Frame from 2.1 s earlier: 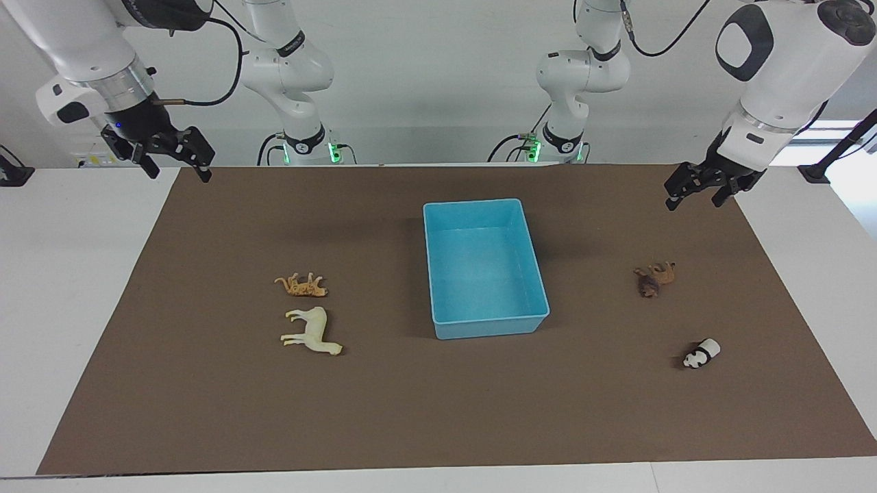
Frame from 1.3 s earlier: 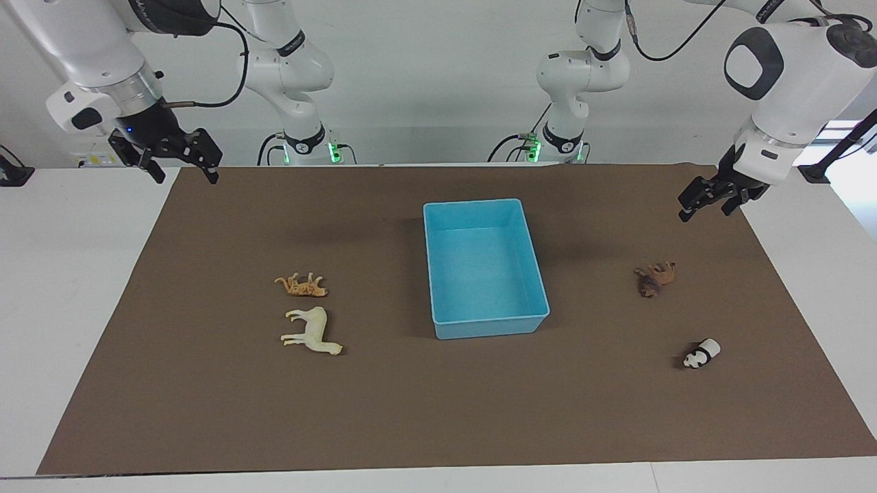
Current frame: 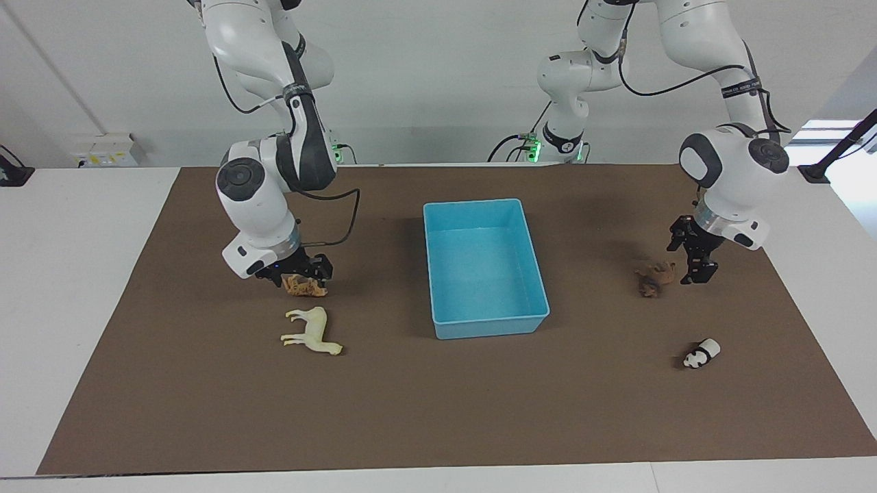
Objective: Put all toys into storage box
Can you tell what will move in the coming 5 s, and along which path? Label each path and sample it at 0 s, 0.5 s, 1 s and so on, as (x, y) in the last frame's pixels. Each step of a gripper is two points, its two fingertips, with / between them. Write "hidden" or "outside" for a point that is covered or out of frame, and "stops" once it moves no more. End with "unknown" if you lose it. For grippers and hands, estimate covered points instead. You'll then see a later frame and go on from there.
orange toy tiger: (303, 286) (303, 286) (303, 286) (303, 286) (300, 286) (296, 288) (294, 294) (323, 278) (408, 247) (484, 231) (486, 240)
brown toy lion: (655, 278) (655, 278) (654, 279) (643, 274) (587, 253) (466, 243) (474, 294) (481, 299) stops
robot's left gripper: (686, 283)/(672, 252) (671, 290)/(657, 261) (660, 294)/(649, 268) (651, 289)/(647, 277) (588, 267)/(586, 253) (466, 248)/(471, 233) (515, 265)/(515, 234) (697, 274)/(684, 242) (734, 328)/(718, 289) (738, 343)/(711, 305) (736, 355)/(706, 320)
robot's right gripper: (281, 285)/(321, 286) (285, 275)/(323, 277) (286, 275)/(322, 278) (285, 277)/(321, 280) (293, 277)/(317, 279) (301, 280)/(309, 281) (302, 284)/(306, 284) (319, 277)/(323, 278) (427, 227)/(432, 228) (491, 219)/(504, 219) (431, 233)/(476, 234)

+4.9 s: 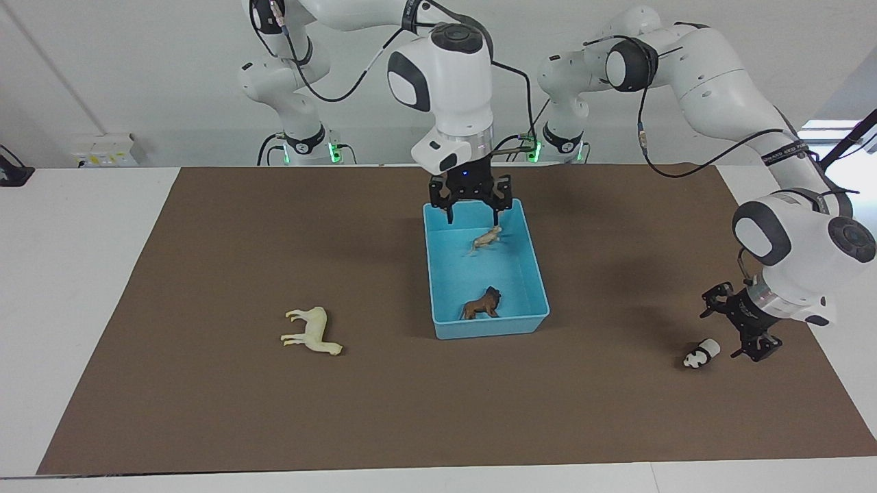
cream toy horse: (312, 330) (312, 330) (312, 330) (312, 331) (312, 332) (311, 333) (312, 331) (353, 291) (471, 253) (497, 266) (494, 282)
black and white toy panda: (702, 353) (702, 353) (702, 353) (701, 353) (662, 334) (569, 290) (490, 271) (468, 262) stops
robot's left gripper: (736, 354)/(707, 318) (736, 364)/(704, 330) (724, 366)/(693, 333) (713, 359)/(699, 345) (708, 353)/(695, 338) (633, 306)/(624, 289) (502, 281)/(503, 265) (523, 276)/(525, 243) (632, 252)/(633, 222) (684, 227)/(706, 205) (671, 208)/(709, 200)
robot's right gripper: (452, 223)/(492, 224) (329, 285)/(377, 283) (288, 311)/(332, 307) (294, 329)/(336, 323) (293, 332)/(333, 327) (305, 331)/(324, 328) (304, 327)/(322, 326) (345, 284)/(366, 285) (462, 250)/(482, 249) (487, 247)/(508, 246) (462, 250)/(506, 248)

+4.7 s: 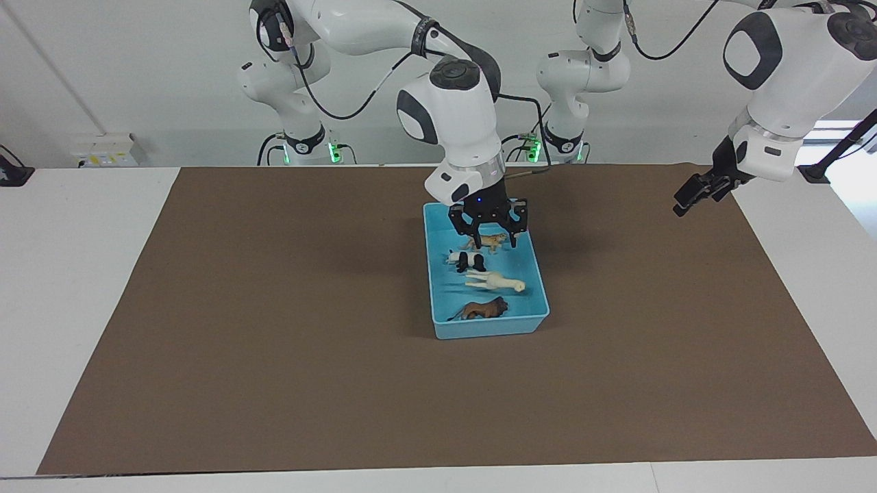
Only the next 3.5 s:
robot's left gripper: (682, 213)/(715, 198) (666, 206)/(705, 200) (664, 197)/(707, 197) (645, 197)/(689, 200) stops
robot's right gripper: (482, 247)/(511, 246) (423, 266)/(470, 262) (260, 258)/(313, 257) (196, 222)/(248, 223) (209, 225)/(257, 226) (197, 223)/(246, 223) (186, 220)/(236, 219) (185, 218)/(234, 218)

